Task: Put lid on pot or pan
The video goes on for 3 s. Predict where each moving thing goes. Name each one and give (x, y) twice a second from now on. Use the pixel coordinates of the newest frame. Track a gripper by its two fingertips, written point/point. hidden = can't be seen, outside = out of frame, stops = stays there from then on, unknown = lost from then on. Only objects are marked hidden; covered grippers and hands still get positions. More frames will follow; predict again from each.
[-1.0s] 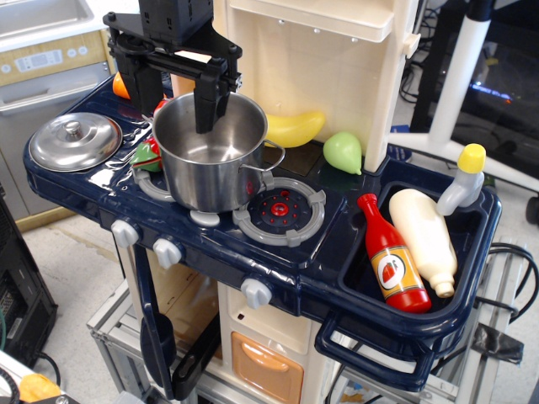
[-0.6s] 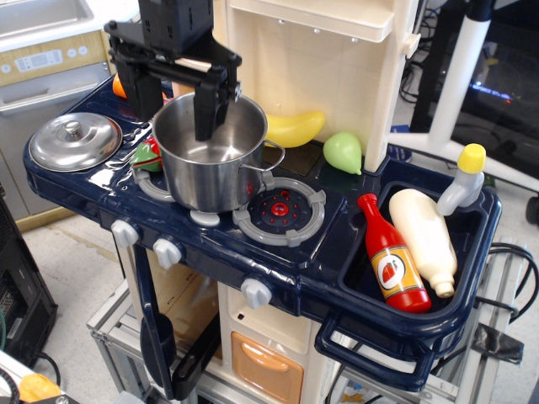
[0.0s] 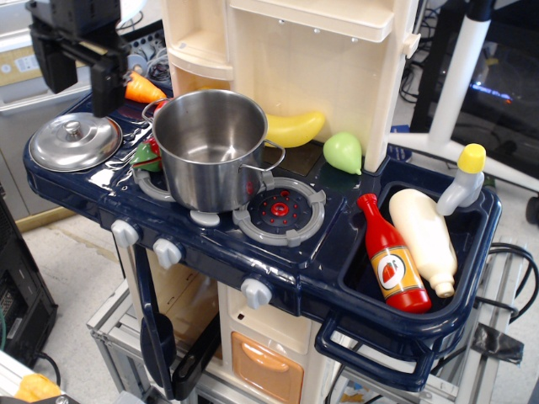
silver pot lid: (76, 141) (76, 141) (75, 141) (73, 138) (72, 133) (71, 125) (63, 81)
black robot gripper: (63, 90)/(101, 115) (45, 110)/(76, 137) (36, 113)/(64, 139) (45, 121)/(65, 139) (61, 130)/(68, 137) (60, 118)/(67, 124) (50, 67)/(59, 74)

